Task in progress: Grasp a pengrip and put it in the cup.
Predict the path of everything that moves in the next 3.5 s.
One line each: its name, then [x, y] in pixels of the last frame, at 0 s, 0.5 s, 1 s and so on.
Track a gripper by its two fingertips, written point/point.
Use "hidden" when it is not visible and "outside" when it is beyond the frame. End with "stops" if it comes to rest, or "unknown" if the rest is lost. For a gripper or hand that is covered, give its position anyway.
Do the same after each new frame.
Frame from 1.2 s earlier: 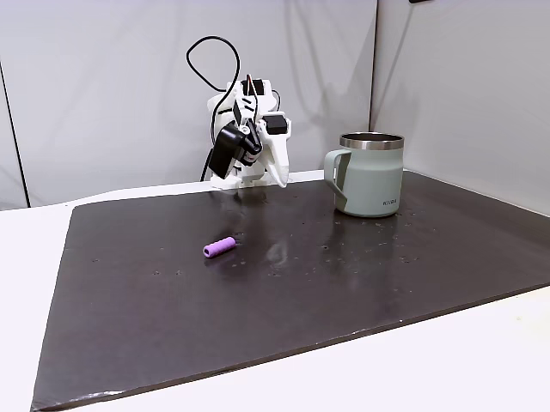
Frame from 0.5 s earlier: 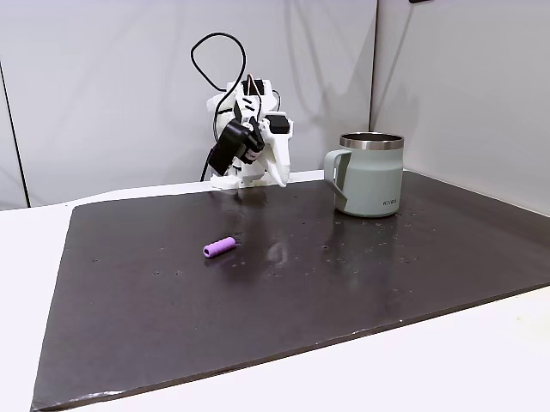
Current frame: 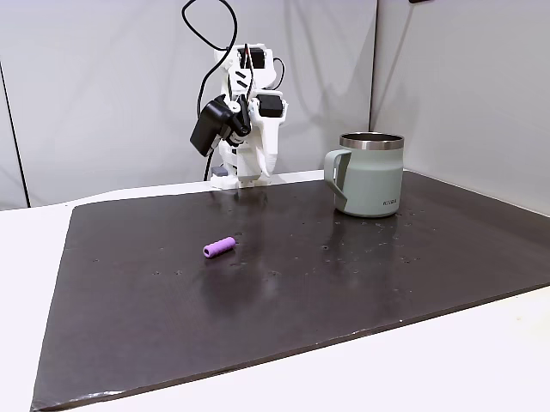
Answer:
purple pen grip: [219, 247] [219, 247] [219, 247] [216, 246] [210, 242] [261, 202] [312, 163] [363, 123]
white robot gripper: [267, 176]/[270, 174] [249, 198]/[252, 196] [229, 219]/[239, 218] [214, 232]/[229, 235] [210, 238]/[216, 243] [260, 199]/[267, 203] [310, 161]/[318, 162] [361, 123]/[369, 122]

